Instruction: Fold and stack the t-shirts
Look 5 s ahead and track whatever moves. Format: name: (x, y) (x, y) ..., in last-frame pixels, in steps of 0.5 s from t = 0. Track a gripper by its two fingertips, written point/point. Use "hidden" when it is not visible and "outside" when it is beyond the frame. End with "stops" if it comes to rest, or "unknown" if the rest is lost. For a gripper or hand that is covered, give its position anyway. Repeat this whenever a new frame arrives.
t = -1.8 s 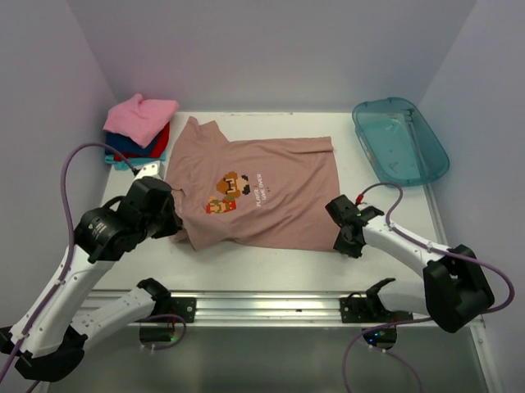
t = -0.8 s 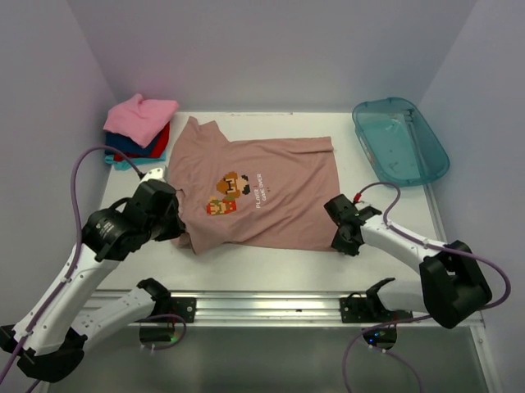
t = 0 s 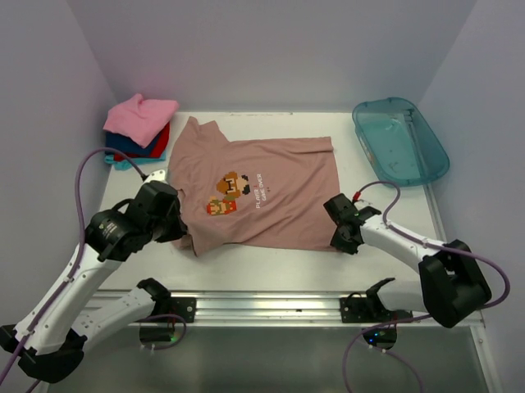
dusty pink printed t-shirt: (251, 190) (253, 192) (253, 187) (250, 189) (249, 185) (250, 189) (254, 201) (253, 191) (252, 175) (266, 214) (250, 146)
robot's left gripper: (186, 228)/(186, 228) (183, 227)/(183, 227) (162, 204)/(162, 204) (147, 192)/(147, 192) (145, 184)/(145, 184) (159, 192)/(159, 192) (198, 233)/(198, 233) (183, 171)/(183, 171) outside (184, 33)/(184, 33) (182, 71)/(182, 71)
robot's right gripper: (338, 247)/(343, 250) (348, 248)/(348, 248) (369, 218)/(369, 218) (374, 204)/(374, 204) (376, 182)/(376, 182) (368, 186)/(368, 186) (357, 217)/(357, 217) (353, 156)/(353, 156) outside (361, 37)/(361, 37) (338, 94)/(338, 94)

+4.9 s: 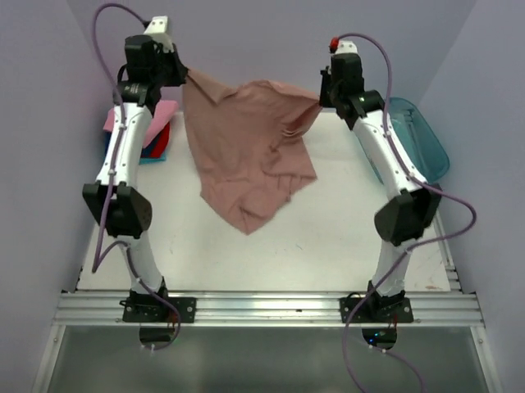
dusty pink printed t-shirt: (248, 145) (268, 157) (271, 194) (273, 199) (275, 204) (276, 209) (275, 208) (264, 200) (246, 190) (256, 175) (258, 172)
robot's left gripper: (188, 67)/(188, 67) (186, 114)/(186, 114) (188, 183)/(188, 183) (183, 215)/(183, 215) (175, 205)/(202, 199) (236, 187)/(236, 187) (242, 175)/(242, 175) (205, 155)/(205, 155) (184, 149)/(184, 149) (189, 142)/(189, 142) (186, 112)/(189, 111)
robot's right gripper: (326, 93)/(326, 93) (350, 101)/(350, 101) (336, 181)/(336, 181) (342, 227)/(342, 227) (331, 222)/(362, 218) (333, 187)/(333, 187) (326, 187)/(326, 187) (326, 178)/(326, 178) (324, 174)/(324, 174) (330, 151)/(330, 151) (323, 137)/(343, 142)

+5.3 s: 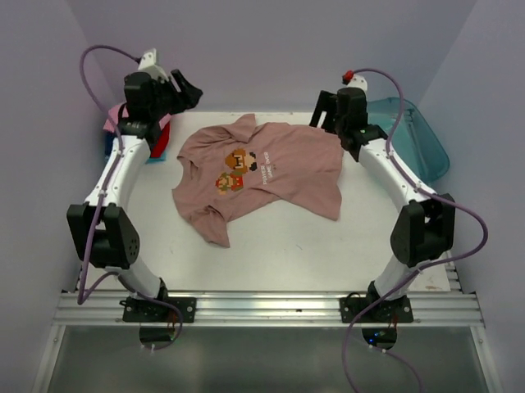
dusty pink printed t-shirt: (258, 172) (258, 172) (258, 172) (258, 172) (258, 172) (258, 172) (258, 172) (258, 174) (261, 180) (264, 188) (266, 193)
robot's left gripper: (186, 98)/(202, 94) (221, 216)/(238, 218) (218, 242)/(234, 245) (216, 244)/(231, 247) (219, 246)/(219, 246) (209, 242)/(209, 242) (207, 246)/(207, 246) (203, 246)/(203, 246) (198, 247)/(198, 247) (194, 244)/(194, 244) (189, 249)/(189, 249)
robot's right gripper: (314, 118)/(338, 123) (316, 202)/(340, 202) (321, 210)/(335, 210) (330, 213)/(343, 213) (337, 214)/(343, 214) (336, 219)/(343, 219) (331, 214)/(338, 215) (335, 219)/(335, 219) (356, 219)/(356, 219) (364, 223)/(364, 223) (360, 221)/(360, 221)

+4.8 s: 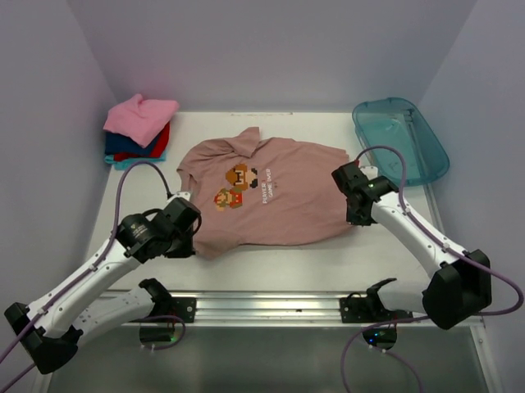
dusty pink printed t-shirt: (266, 193) (266, 191) (266, 185) (266, 184) (265, 183) (265, 183) (265, 183) (264, 183) (268, 190) stops
robot's left gripper: (190, 251)/(190, 251) (191, 226)/(191, 226) (190, 201)/(190, 201) (182, 197)/(182, 197) (169, 187)/(196, 188) (200, 197)/(205, 197) (208, 222)/(208, 222) (203, 225)/(203, 225) (190, 240)/(190, 240) (196, 204)/(202, 203) (203, 214)/(203, 214)
robot's right gripper: (362, 223)/(362, 223) (357, 205)/(357, 205) (354, 194)/(354, 194) (354, 192)/(354, 192) (343, 184)/(357, 186) (352, 190)/(352, 190) (344, 203)/(344, 203) (349, 210)/(349, 210) (357, 214)/(359, 214) (339, 209)/(352, 210) (298, 204)/(298, 204)

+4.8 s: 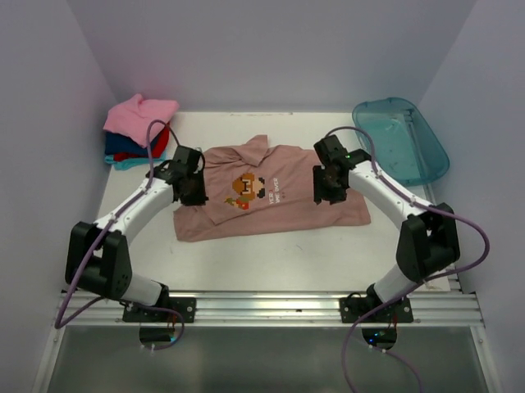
robot's left gripper: (203, 203)/(204, 203) (200, 222)/(200, 222) (197, 229)/(197, 229) (197, 229)/(197, 229) (197, 230)/(197, 230) (197, 230)/(197, 230) (197, 230)/(197, 230) (197, 229)/(197, 229) (197, 229)/(197, 229) (199, 216)/(199, 216) (213, 205)/(213, 205)
robot's right gripper: (318, 203)/(330, 202) (264, 203)/(265, 203) (223, 212)/(229, 209) (211, 218)/(217, 215) (213, 222)/(218, 219) (216, 219)/(216, 219) (215, 213)/(215, 213) (233, 190)/(233, 190) (229, 182)/(250, 177) (258, 186)/(283, 179) (326, 202)/(326, 202)

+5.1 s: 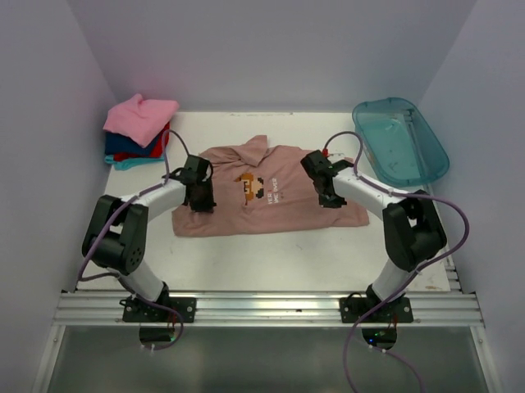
dusty pink printed t-shirt: (270, 192) (269, 192) (267, 198) (268, 212) (270, 221) (274, 224) stops
robot's left gripper: (212, 209)/(212, 209) (211, 212)/(211, 212) (212, 220)/(212, 220) (216, 237)/(216, 237) (202, 248)/(203, 247) (188, 218)/(211, 211) (188, 182)/(213, 180) (206, 143)/(224, 148) (188, 133)/(210, 146) (187, 136)/(208, 147) (187, 139)/(208, 152)
robot's right gripper: (336, 206)/(336, 206) (331, 208)/(331, 208) (330, 214)/(330, 214) (330, 228)/(330, 228) (337, 239)/(337, 239) (326, 231)/(353, 234) (309, 208)/(337, 211) (297, 200)/(324, 199) (297, 200)/(324, 198) (296, 203)/(323, 201) (294, 199)/(320, 197)

